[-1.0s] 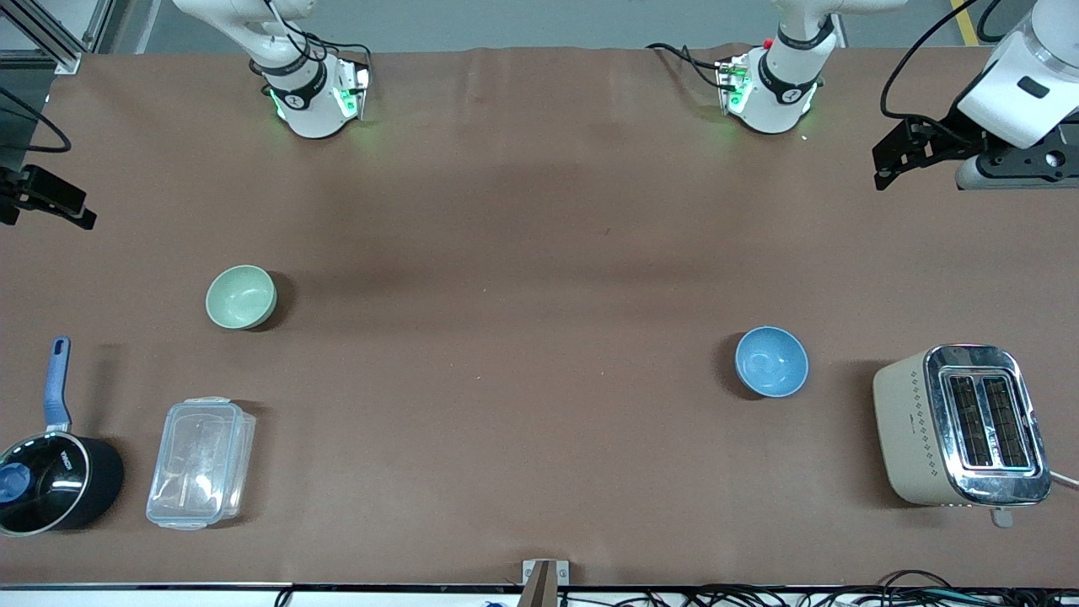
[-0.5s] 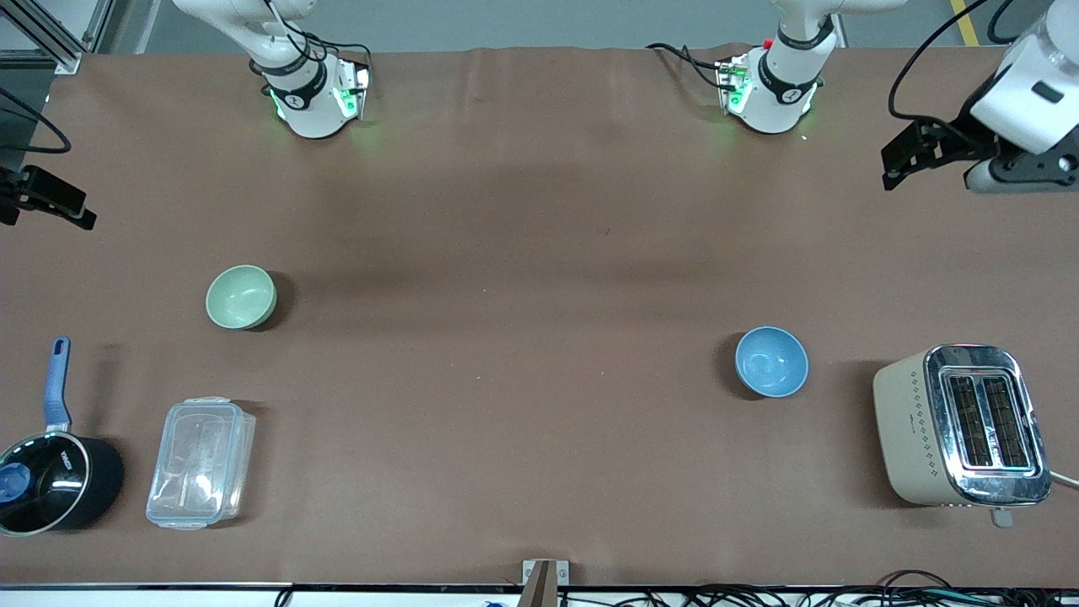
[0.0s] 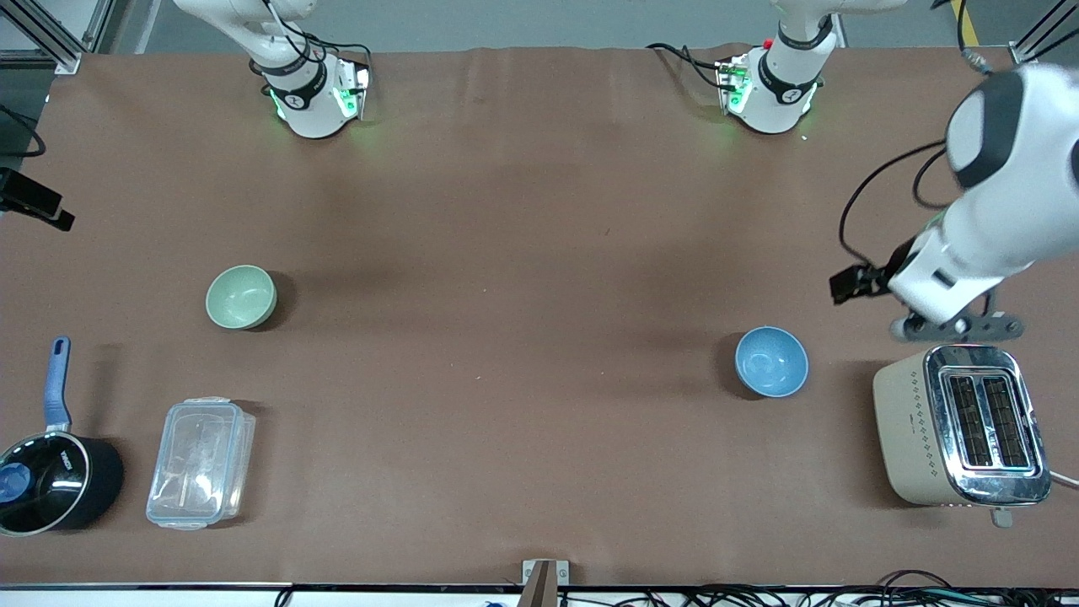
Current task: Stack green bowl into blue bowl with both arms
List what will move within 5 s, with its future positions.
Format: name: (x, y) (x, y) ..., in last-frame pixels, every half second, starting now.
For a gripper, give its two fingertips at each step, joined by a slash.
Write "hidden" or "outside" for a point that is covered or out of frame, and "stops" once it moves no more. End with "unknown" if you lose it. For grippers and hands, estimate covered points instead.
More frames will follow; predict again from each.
green bowl: (241, 297) (241, 297) (241, 297) (241, 297) (241, 297) (241, 297) (237, 299) (233, 307) (252, 313) (323, 314) (397, 318)
blue bowl: (771, 361) (771, 361) (771, 361) (769, 362) (761, 367) (678, 352) (615, 337) (582, 329) (565, 336) (554, 351) (543, 349)
robot's left gripper: (837, 300)/(899, 299) (802, 344)/(852, 342) (789, 359)/(830, 357) (785, 365)/(810, 363) (799, 370)/(801, 370) (732, 362)/(734, 361) (644, 328)/(647, 327) (614, 320)/(616, 319) (596, 327)/(597, 326) (584, 342)/(586, 341) (573, 339)/(575, 338)
robot's right gripper: outside/(68, 225) (50, 252)/(96, 259) (134, 275)/(170, 280) (177, 282)/(208, 285) (194, 294)/(219, 294) (207, 298)/(223, 299) (219, 300)/(220, 300) (215, 309)/(216, 309) (230, 312)/(231, 312) (299, 308)/(300, 309) (370, 305)/(371, 305)

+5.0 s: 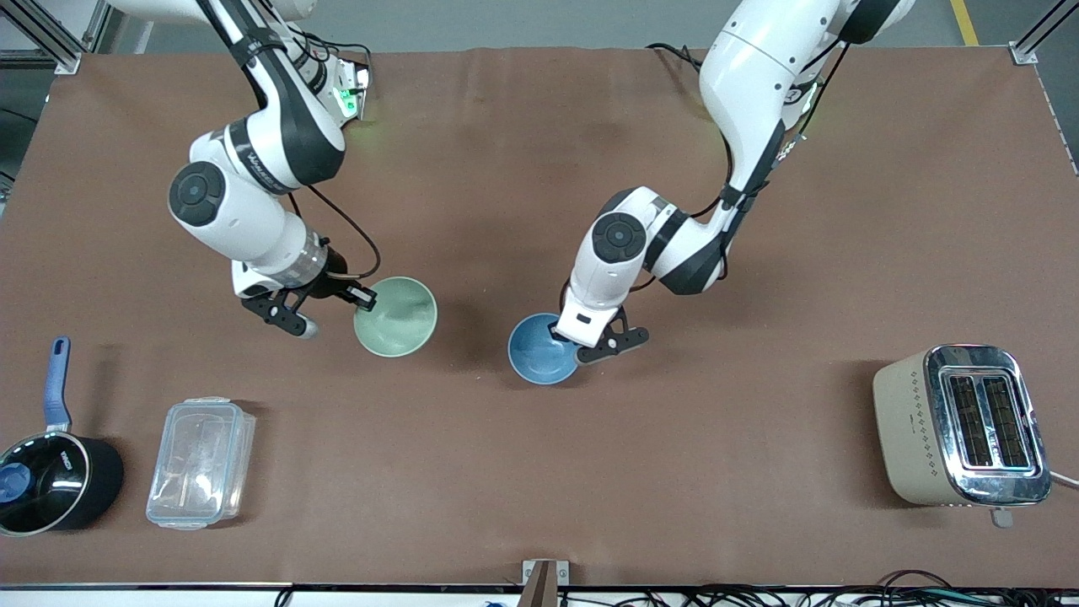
green bowl: (396, 317) (410, 330) (449, 329) (485, 339) (519, 343) (537, 336) (545, 336) stops
robot's left gripper: (574, 340)/(576, 339) (560, 340)/(582, 333) (634, 377)/(683, 359) (813, 368)/(877, 356) (886, 289)/(960, 286) (901, 223)/(973, 228) (903, 208)/(975, 212) (905, 209)/(977, 212) stops
robot's right gripper: (368, 304)/(369, 305) (384, 316)/(386, 317) (421, 311)/(423, 312) (465, 317)/(466, 318) (506, 315)/(507, 317) (520, 311)/(521, 312) (528, 312)/(530, 313) (523, 313)/(531, 321) (502, 300)/(532, 328) (401, 299)/(448, 322) (222, 270)/(284, 285)

